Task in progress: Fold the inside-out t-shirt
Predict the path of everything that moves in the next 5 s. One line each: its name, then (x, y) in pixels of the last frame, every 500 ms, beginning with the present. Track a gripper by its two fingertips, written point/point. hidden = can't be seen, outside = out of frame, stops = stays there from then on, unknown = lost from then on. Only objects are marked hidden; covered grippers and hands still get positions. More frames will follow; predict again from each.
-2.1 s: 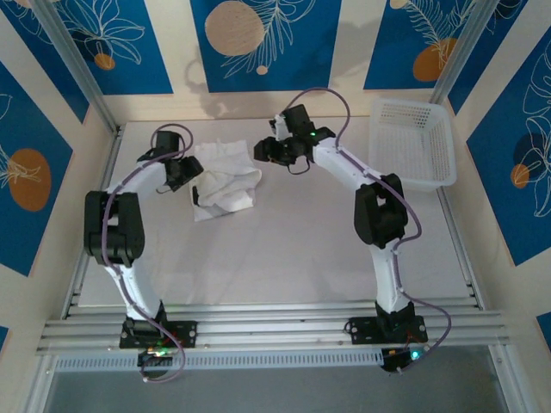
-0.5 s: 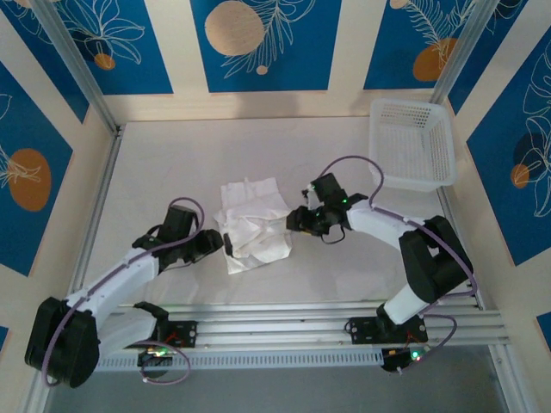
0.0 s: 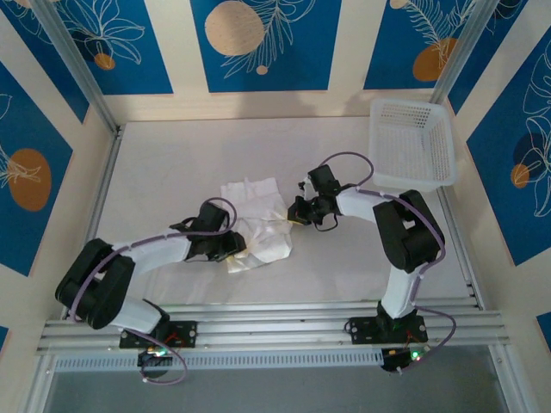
white t-shirt with black print: (254, 225) (260, 221) (260, 221) (257, 218) stops
robot's left gripper: (234, 252)/(243, 248) (236, 242)/(248, 236) (244, 239)/(244, 239) (227, 187)/(230, 184) (201, 169)/(212, 159) (240, 206)/(240, 206) (219, 173)/(223, 170) (210, 185)/(222, 176) (221, 186)/(233, 179) (226, 184)/(230, 182) (235, 183)/(235, 183)
robot's right gripper: (288, 218)/(289, 219) (286, 212)/(286, 212) (286, 213)/(286, 213) (278, 169)/(280, 171) (289, 162)/(300, 166) (270, 197)/(270, 197) (263, 167)/(266, 168) (275, 171)/(289, 173) (269, 172)/(278, 174) (266, 175)/(274, 177) (275, 175)/(290, 178)

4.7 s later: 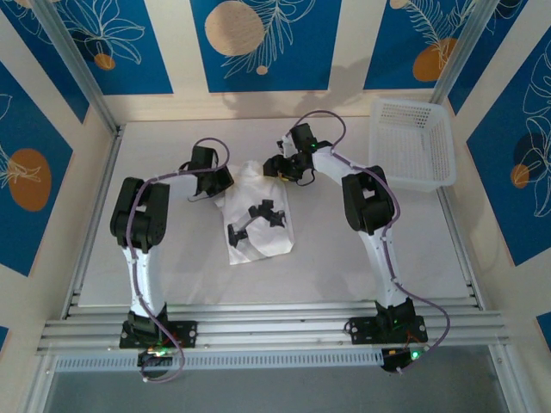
white t-shirt with black print: (256, 213) (257, 215) (257, 218) (251, 212) (252, 217) (260, 239) (264, 257) (269, 259) (273, 261) (278, 259) (282, 255)
robot's left gripper: (232, 182)/(232, 182) (235, 183)/(235, 183) (236, 183)/(236, 183) (200, 136)/(200, 136) (223, 250)/(223, 250) (252, 254)/(253, 255) (231, 243)/(242, 250) (225, 277)/(243, 279) (247, 281)/(247, 281) (258, 258)/(258, 258) (259, 246)/(259, 246)
robot's right gripper: (264, 174)/(276, 177) (278, 176)/(292, 179) (271, 178)/(271, 178) (259, 127)/(259, 127) (276, 245)/(276, 245) (281, 247)/(281, 247) (289, 253)/(296, 244) (290, 267)/(295, 263) (297, 265)/(297, 265) (307, 256)/(307, 256) (316, 243)/(316, 243)

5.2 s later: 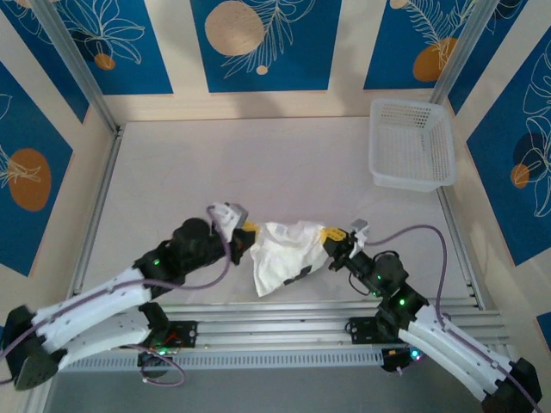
white t-shirt with black print: (288, 254) (278, 257) (278, 257) (269, 240) (256, 222) (224, 202) (190, 177) (157, 151) (151, 146) stops
robot's left gripper: (257, 228)/(257, 228) (238, 238)/(245, 239) (267, 232)/(282, 237) (267, 259)/(283, 268) (227, 215)/(252, 219) (202, 216)/(221, 209) (191, 184)/(199, 179) (155, 157)/(163, 149) (178, 160)/(193, 151) (163, 201)/(195, 200) (161, 204)/(190, 204)
robot's right gripper: (324, 229)/(324, 229) (322, 235)/(329, 235) (301, 232)/(310, 231) (304, 254)/(312, 256) (256, 224)/(261, 227) (263, 198)/(273, 203) (292, 199)/(303, 204) (324, 200)/(334, 208) (353, 189)/(377, 196) (354, 202)/(379, 204) (353, 193)/(381, 195)

